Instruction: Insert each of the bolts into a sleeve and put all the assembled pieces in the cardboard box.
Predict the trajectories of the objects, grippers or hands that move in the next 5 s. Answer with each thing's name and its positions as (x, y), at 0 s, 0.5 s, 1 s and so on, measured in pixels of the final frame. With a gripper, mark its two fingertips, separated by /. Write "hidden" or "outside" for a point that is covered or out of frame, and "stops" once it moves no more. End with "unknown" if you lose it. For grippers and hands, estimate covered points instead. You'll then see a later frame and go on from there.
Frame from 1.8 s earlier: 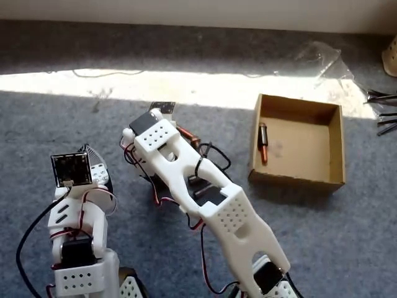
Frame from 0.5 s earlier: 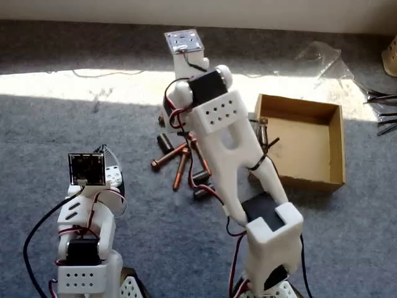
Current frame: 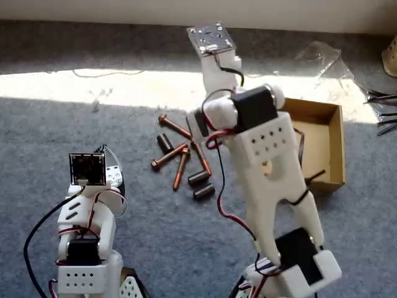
black sleeve: hidden (238, 140) (234, 158) (233, 165) (233, 166) (232, 168) stops
left gripper: (102, 146)/(105, 145) (110, 145)/(114, 145) (122, 139)/(125, 139) (135, 133)/(138, 134) (151, 135)/(156, 136) (167, 142)/(175, 144) (176, 149)/(188, 153) (177, 152)/(189, 155) (177, 155)/(190, 158) (181, 153)/(190, 156) (182, 153)/(190, 156)
right gripper: (215, 120)/(229, 117) (231, 142)/(244, 138) (227, 160)/(241, 157) (225, 167)/(239, 164) (225, 168)/(239, 165) (225, 169)/(239, 166) (225, 169)/(239, 167) stops

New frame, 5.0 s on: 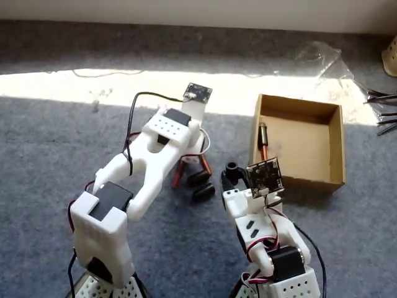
black sleeve: (232, 170) (226, 173) (210, 169) (195, 164) (189, 163) (189, 164) (188, 166) (188, 167) hidden hidden hidden
copper bolt: (181, 168) (176, 150) (166, 137) (156, 124) (148, 119) (138, 122) (147, 128) (163, 133) (171, 136) (179, 139) (182, 140)
left gripper: (182, 153)/(190, 156) (177, 133)/(186, 137) (164, 126)/(175, 129) (151, 118)/(164, 122) (141, 114)/(154, 118) (130, 118)/(144, 122) (139, 124)/(153, 128) (156, 129)/(170, 134) (164, 132)/(178, 137) (172, 135)/(186, 140) (176, 136)/(190, 142)
right gripper: (225, 172)/(239, 169) (218, 175)/(233, 171) (202, 170)/(217, 165) (187, 166)/(202, 159) (181, 164)/(195, 157) (181, 166)/(196, 159) stops

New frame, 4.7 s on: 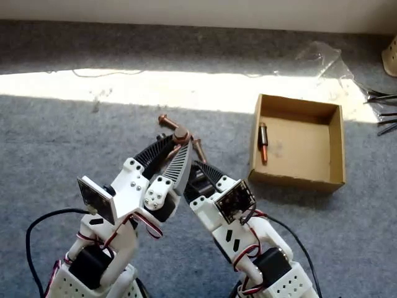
black sleeve: hidden hidden hidden hidden hidden hidden hidden (188, 170) (196, 168) (222, 162) (254, 154)
copper bolt: (182, 140) (182, 140) (182, 140) (183, 143) (185, 147) (187, 157) (187, 165) (187, 168) (196, 166) (222, 160) (254, 154)
left gripper: (176, 136)/(190, 142) (176, 136)/(190, 142) (176, 136)/(190, 142) (177, 138)/(191, 145) (179, 142)/(193, 148) (181, 152)/(194, 158) (177, 154)/(199, 164) (167, 145)/(199, 158) (136, 136)/(174, 145) (96, 140)/(133, 138) (82, 144)/(107, 139)
right gripper: (181, 169)/(195, 162) (181, 169)/(195, 162) (181, 169)/(195, 162) (181, 169)/(195, 162) (181, 169)/(195, 162) (181, 170)/(195, 164) (181, 170)/(195, 164) (181, 170)/(195, 163) (188, 166)/(203, 159) (214, 159)/(230, 153) (247, 152)/(261, 150)

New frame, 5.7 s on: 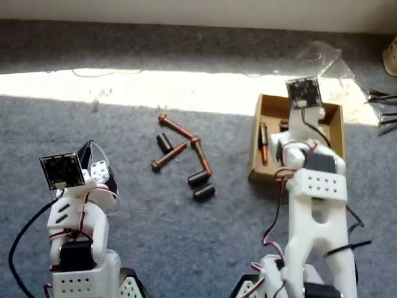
black sleeve: (285, 133) hidden hidden hidden (275, 138) hidden (274, 138) stops
copper bolt: (285, 137) hidden hidden (279, 145) (276, 145) hidden (274, 145) stops
left gripper: (90, 141)/(93, 141) (91, 142)/(94, 141) (91, 142)/(94, 142) (91, 142)/(94, 142) (91, 142)/(94, 142) (89, 142)/(92, 142) (81, 143)/(84, 143) stops
right gripper: (279, 133)/(291, 132) (275, 136)/(287, 135) (272, 139)/(285, 138) (271, 136)/(289, 135) (268, 128)/(286, 126) (229, 150)/(240, 141) (202, 188)/(202, 173) (205, 197)/(199, 183) (203, 198)/(197, 184) (206, 199)/(199, 185) (206, 197)/(201, 187)

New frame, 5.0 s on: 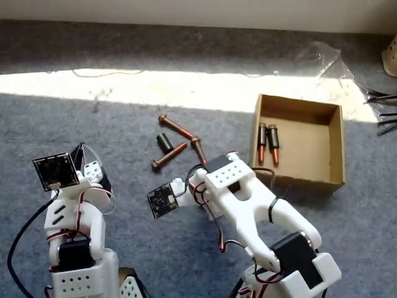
left gripper: (81, 143)/(84, 143) (81, 143)/(84, 143) (81, 143)/(84, 143) (81, 143)/(84, 143) (81, 143)/(84, 143) (86, 143)/(89, 143) (108, 141)/(111, 141) (131, 137)/(135, 138) (140, 128)/(144, 128) (156, 126)/(161, 126) (175, 130)/(185, 128)
right gripper: (206, 197)/(201, 187) (204, 196)/(201, 185) (201, 192)/(201, 181) (199, 180)/(203, 169) (207, 172)/(217, 163) (239, 164)/(252, 160) (255, 166)/(269, 165) (255, 167)/(269, 166) (254, 170)/(268, 169) stops

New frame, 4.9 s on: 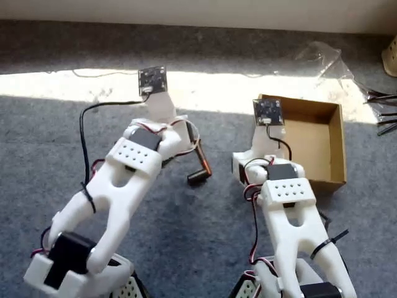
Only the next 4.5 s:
copper bolt: (202, 156) (202, 156) (202, 156) (202, 156) (202, 156) (200, 156) (201, 149) (201, 141) (197, 135) (174, 138)
black sleeve: (198, 177) (198, 177) (198, 177) (198, 177) (198, 177) (196, 178) (194, 179) (191, 180) stops
left gripper: (170, 127)/(177, 125) (185, 138)/(199, 133) (189, 144)/(204, 138) (190, 147)/(204, 141) (190, 148)/(202, 143) (190, 147)/(200, 143) (193, 138)/(203, 136) (196, 129)/(206, 128) (193, 121)/(203, 122) (168, 121)/(180, 121)
right gripper: (257, 170)/(270, 169) (257, 170)/(270, 169) (257, 170)/(270, 169) (257, 170)/(270, 169) (257, 170)/(270, 169) (257, 170)/(270, 169) (258, 169)/(271, 168) (258, 168)/(272, 167) (259, 167)/(272, 166) (246, 169)/(260, 167)

